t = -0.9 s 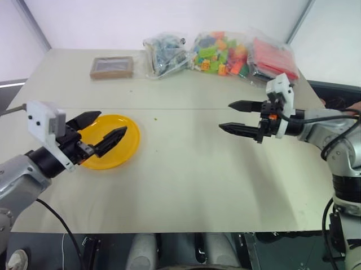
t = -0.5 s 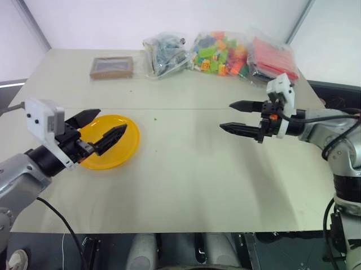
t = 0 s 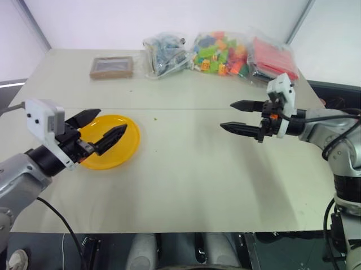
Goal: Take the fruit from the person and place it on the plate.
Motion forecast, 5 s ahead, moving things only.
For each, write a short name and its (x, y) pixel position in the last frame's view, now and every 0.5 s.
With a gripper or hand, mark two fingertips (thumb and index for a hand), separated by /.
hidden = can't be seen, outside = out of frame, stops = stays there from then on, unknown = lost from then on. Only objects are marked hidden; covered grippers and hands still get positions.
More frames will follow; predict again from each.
pale yellow fruit: hidden hidden (196, 30) (178, 28) (169, 28) (173, 26) (166, 39) (148, 76) (122, 111) (119, 122) (115, 133)
left gripper: (101, 110)/(126, 125) (104, 108)/(130, 124) (105, 105)/(132, 120) (113, 97)/(139, 114) (120, 94)/(146, 111) (120, 94)/(146, 111) (113, 97)/(140, 113) (98, 102)/(127, 116) (81, 108)/(113, 120) (76, 119)/(109, 130) (71, 130)/(104, 140)
right gripper: (230, 105)/(220, 125) (231, 105)/(220, 124) (231, 104)/(220, 123) (217, 77)/(202, 91) (199, 50)/(178, 57) (184, 40)/(164, 46) (169, 47)/(152, 54) (149, 80)/(138, 90) (123, 111)/(116, 125) (119, 120)/(113, 133) (116, 129)/(110, 142)
person's hand: outside outside (190, 16)/(180, 24) (171, 18)/(161, 24) (162, 20)/(151, 27) (166, 21)/(155, 25) (194, 41)/(180, 42) (262, 92)/(240, 86) (319, 133)/(289, 121) (318, 136)/(287, 121) (318, 139)/(285, 120)

